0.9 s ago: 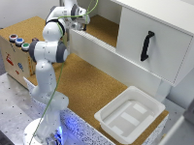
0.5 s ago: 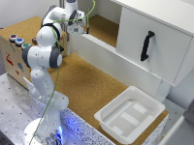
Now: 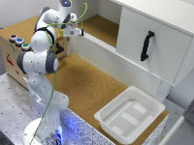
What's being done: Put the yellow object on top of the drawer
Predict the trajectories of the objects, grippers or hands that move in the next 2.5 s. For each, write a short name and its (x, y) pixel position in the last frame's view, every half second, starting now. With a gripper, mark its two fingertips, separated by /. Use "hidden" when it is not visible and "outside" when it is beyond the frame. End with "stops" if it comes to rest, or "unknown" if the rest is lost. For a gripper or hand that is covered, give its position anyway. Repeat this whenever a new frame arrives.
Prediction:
yellow object: (62, 32) (54, 33) hidden hidden hidden hidden
gripper: (66, 29)/(62, 29) (56, 31)/(52, 31) (50, 31)/(46, 32) (48, 32)/(44, 34) (48, 33)/(44, 34) (50, 27)/(42, 30)

